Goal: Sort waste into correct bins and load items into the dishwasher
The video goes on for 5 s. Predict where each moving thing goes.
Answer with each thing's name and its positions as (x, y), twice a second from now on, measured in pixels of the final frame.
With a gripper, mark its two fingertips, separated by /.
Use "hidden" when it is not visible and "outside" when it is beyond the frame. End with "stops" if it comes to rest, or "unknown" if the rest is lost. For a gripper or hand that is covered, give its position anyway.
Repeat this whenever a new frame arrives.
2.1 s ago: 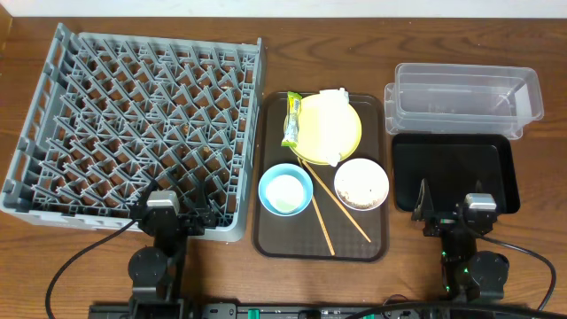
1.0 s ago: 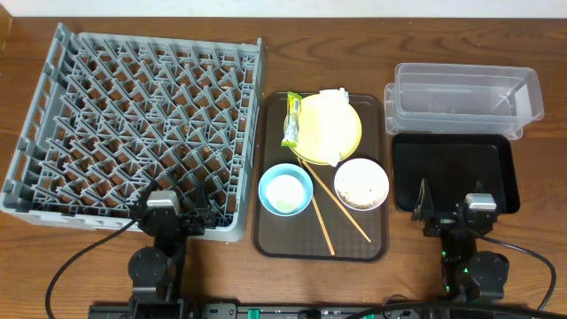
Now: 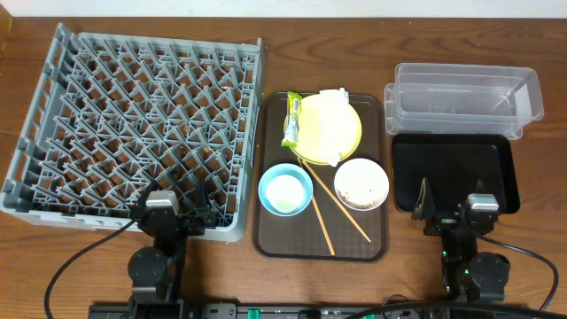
yellow-green snack wrapper: (291, 119) (291, 119) (291, 119) (291, 119) (291, 119) (291, 119) (293, 118) (295, 118) (393, 66) (435, 103) (437, 107)
robot's right gripper: (426, 179)/(475, 182) (432, 164)/(483, 168) (411, 119)/(458, 117) (387, 116)/(430, 111) (323, 82)/(365, 72) (283, 116)/(314, 110) (290, 126)/(301, 125) (297, 123)/(297, 123) (394, 77)/(394, 77) (429, 57)/(446, 82) (376, 64)/(405, 75)

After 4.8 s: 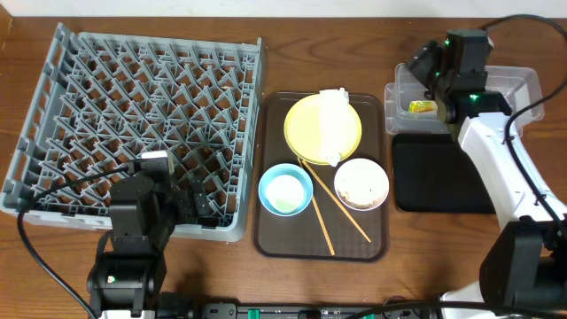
white paper napkin: (334, 125) (334, 125) (334, 125) (355, 97) (417, 89) (445, 96) stops
pale pink bowl: (361, 183) (361, 183) (361, 183) (361, 183) (361, 183) (361, 183) (361, 183) (361, 183) (361, 183) (366, 173) (370, 163)
robot's right gripper: (414, 49)/(439, 71) (334, 95)/(365, 97) (327, 129)/(350, 130) (340, 115)/(340, 115) (438, 81)/(440, 83) (434, 56)/(458, 80) (371, 125)/(410, 127) (326, 182)/(353, 172) (332, 205)/(345, 201) (340, 195)/(340, 195) (336, 163)/(336, 163)

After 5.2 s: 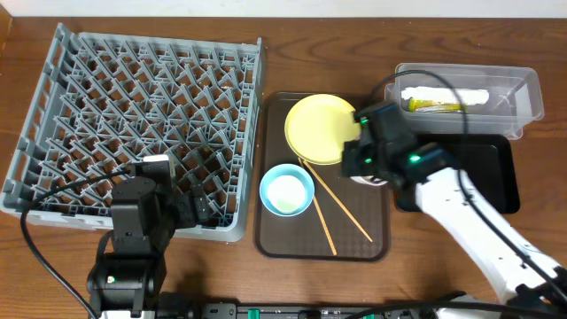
pale pink bowl: (372, 159) (392, 157) (411, 155) (426, 153) (441, 152) (450, 153) (451, 155) (421, 152) (376, 131) (335, 133) (317, 134)
rice and food scraps: hidden hidden (418, 162) (424, 167) (430, 172) (438, 171) (444, 170) stops
robot's right gripper: (349, 154)/(349, 154) (390, 143)/(390, 143) (406, 141)/(406, 141) (421, 139)/(421, 139) (451, 136)/(451, 136) (488, 142)/(488, 142) (455, 144)/(455, 144) (425, 141)/(425, 141) (354, 128)/(354, 128) (305, 141)/(305, 141) (301, 159)/(310, 152)

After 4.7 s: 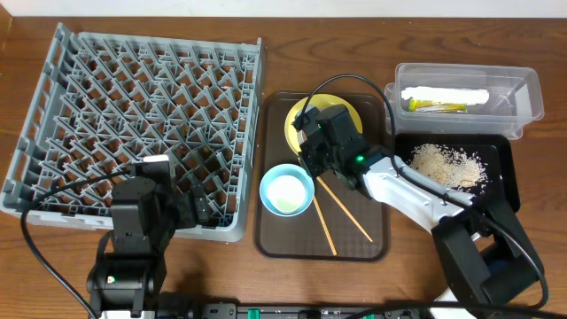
white cup: (285, 192) (285, 192) (285, 192) (291, 188) (289, 178) (279, 168) (270, 159) stops
robot's left gripper: (155, 185)/(201, 182) (155, 185)/(201, 182) (155, 185)/(201, 182) (155, 185)/(201, 182) (178, 170)/(221, 174) (243, 141)/(268, 172) (256, 140)/(272, 183) (258, 142)/(272, 186) stops
robot's right gripper: (302, 146)/(302, 146) (299, 155)/(310, 147) (295, 178)/(305, 171) (296, 186)/(296, 186) (311, 117)/(311, 117) (290, 126)/(290, 126) (281, 148)/(281, 148) (279, 152)/(279, 152) stops

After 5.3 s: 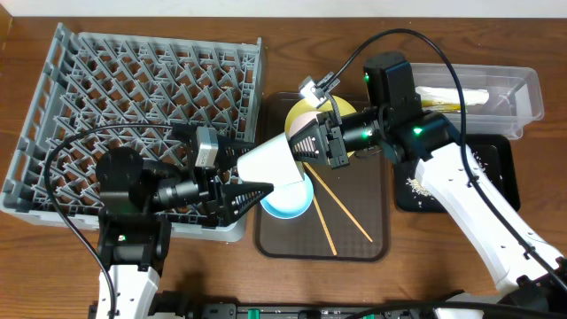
white cup: (269, 163) (269, 158) (263, 150) (231, 141) (192, 155) (174, 164) (172, 169) (170, 174) stops
robot's left gripper: (261, 148)/(271, 186) (260, 149)/(270, 178) (258, 145)/(268, 169) (211, 145)/(234, 147) (163, 166)/(193, 159) (153, 179)/(180, 170) (152, 184)/(179, 173) (142, 163)/(182, 147) (209, 155)/(252, 155) (284, 170)/(320, 183) (299, 200)/(321, 210)
robot's right gripper: (279, 153)/(279, 153) (280, 154)/(280, 150) (298, 137)/(299, 133) (334, 128)/(341, 128) (361, 141)/(371, 141) (375, 144)/(386, 143) (375, 144)/(386, 144) (374, 145)/(390, 144) (403, 129)/(446, 134) stops

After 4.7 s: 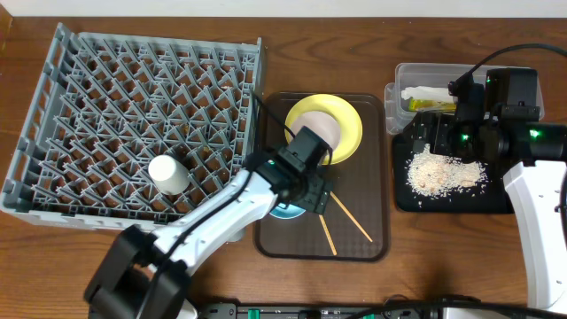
light blue bowl: (286, 192) (286, 192) (285, 194) hidden (241, 122) (222, 122) (204, 121) (202, 121) (204, 121) (207, 123) (208, 127)
robot's left gripper: (292, 186)/(325, 198) (303, 205)/(318, 212) (309, 205)/(311, 206) (314, 184)/(315, 185) (260, 120)/(261, 120) (230, 106)/(231, 106) (206, 110)/(207, 109) (201, 109)/(201, 108) (208, 109)/(208, 109) (207, 110)/(208, 110) (209, 114)/(209, 113)

